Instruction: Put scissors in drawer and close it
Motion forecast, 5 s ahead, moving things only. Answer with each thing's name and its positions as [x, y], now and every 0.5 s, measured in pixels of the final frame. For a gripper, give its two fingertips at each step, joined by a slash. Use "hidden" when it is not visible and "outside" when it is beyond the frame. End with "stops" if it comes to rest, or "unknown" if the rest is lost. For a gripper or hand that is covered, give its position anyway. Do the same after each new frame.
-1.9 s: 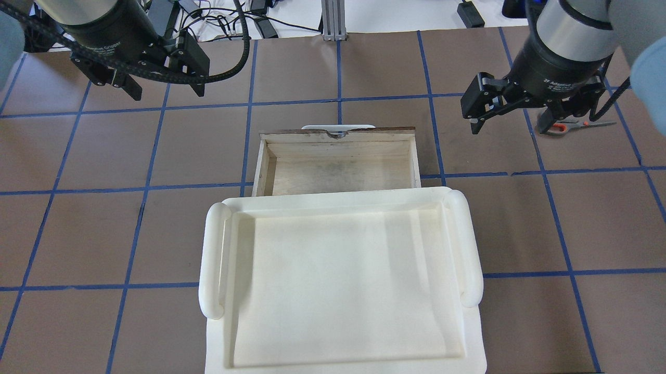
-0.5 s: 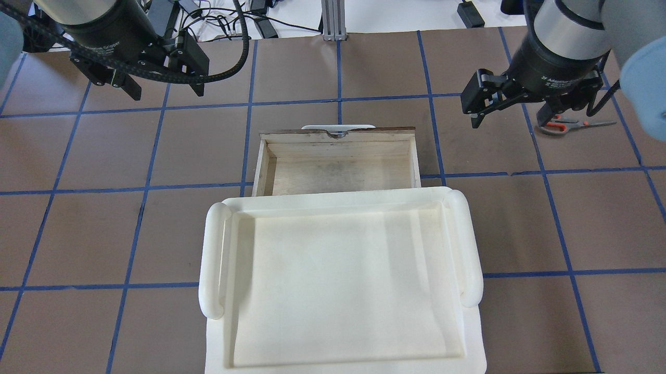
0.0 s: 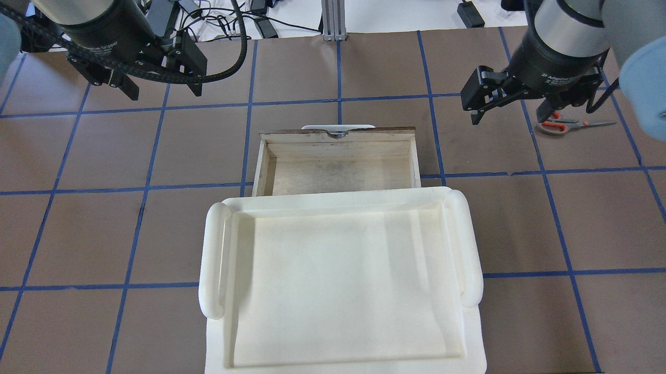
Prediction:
robot's right gripper: [476, 119]/[536, 117] [472, 119]/[531, 117] [487, 115]/[543, 105] [533, 109]/[579, 86] [575, 118]/[601, 88] [593, 123]/[601, 90] [585, 138]/[588, 107] [585, 140]/[586, 110] [587, 138]/[580, 107] stops

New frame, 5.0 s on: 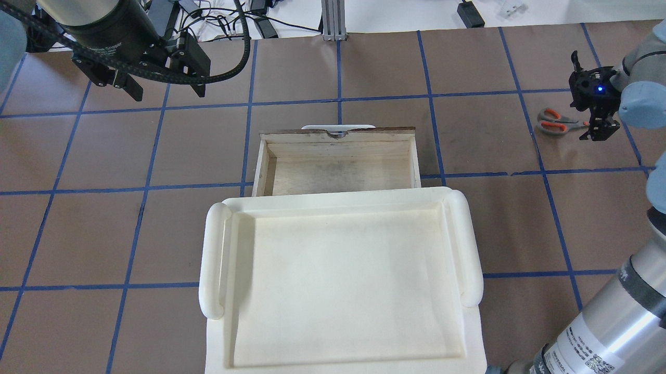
orange and grey scissors: [570, 123] [570, 123] [570, 123] [570, 123] [572, 124] [586, 114] [589, 107] [570, 99] [531, 97] [478, 102] [417, 115]
robot's right gripper: [584, 136]/[575, 106] [581, 137]/[573, 107] [580, 139]/[572, 109] [578, 139]/[570, 113] [579, 128]/[575, 117] [592, 119]/[588, 108] [595, 113]/[590, 102] [577, 105]/[572, 94] [538, 105]/[535, 93] [475, 113]/[473, 100] [417, 129]/[417, 115]

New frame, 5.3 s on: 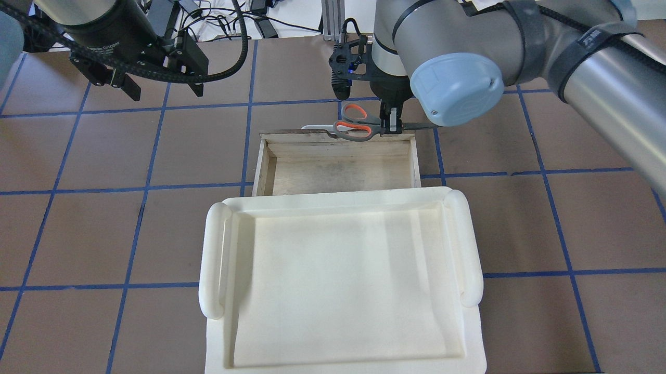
orange and grey scissors: [378, 125] [353, 135] [331, 154] [333, 170] stops
robot's left gripper: [141, 96]/[199, 92] [141, 96]/[198, 92] [138, 95]/[196, 92] [138, 96]/[196, 92] [150, 92]/[205, 89] [191, 89]/[239, 84] [249, 90]/[292, 84] [290, 90]/[329, 85] [310, 100]/[347, 94] [314, 110]/[350, 105] [318, 123]/[353, 118]
robot's right gripper: [388, 135]/[387, 121] [353, 149]/[353, 135] [337, 163]/[338, 149] [342, 165]/[344, 146] [339, 161]/[357, 123] [359, 140]/[400, 119] [406, 116]/[455, 107] [432, 125]/[487, 119] [446, 124]/[501, 118] [455, 114]/[512, 110] [466, 110]/[524, 107]

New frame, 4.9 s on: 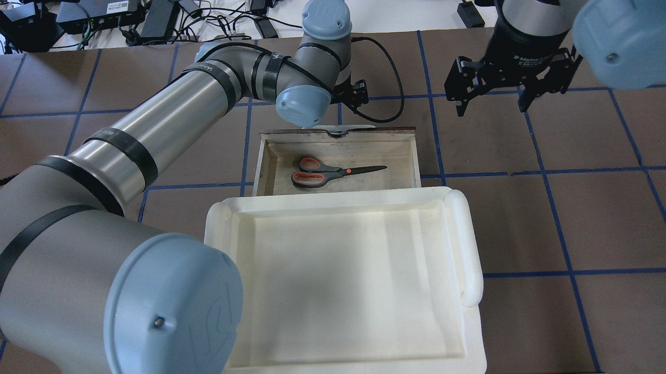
orange and grey scissors: [333, 171] [331, 174] [330, 178] [329, 184] [331, 196] hidden hidden hidden hidden hidden hidden
wooden drawer with white handle: [337, 166] [336, 168] [335, 172] [334, 179] [334, 192] hidden hidden hidden hidden hidden hidden
robot's left gripper: [318, 121]/[353, 115] [319, 132]/[354, 128] [321, 135]/[358, 130] [319, 142]/[357, 138] [318, 153]/[357, 151] [310, 171]/[350, 170] [309, 195]/[351, 196] [311, 203]/[354, 206] [307, 161]/[350, 161] [283, 98]/[331, 97] [242, 95]/[291, 91]
robot's right gripper: [465, 111]/[523, 107] [465, 111]/[523, 108] [465, 112]/[523, 109] [467, 118]/[526, 114] [466, 120]/[525, 117] [466, 125]/[525, 121] [463, 127]/[521, 125] [461, 131]/[519, 129] stops

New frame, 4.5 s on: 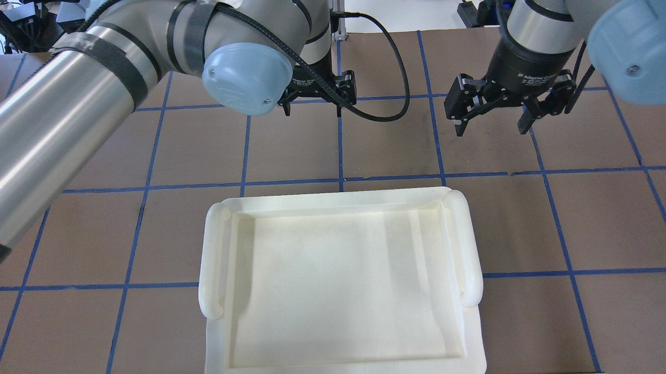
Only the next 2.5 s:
robot's left gripper: [284, 99]/[331, 98] [243, 94]/[292, 91] [183, 89]/[235, 79] [176, 104]/[230, 93] [177, 114]/[231, 106] [177, 111]/[230, 103]

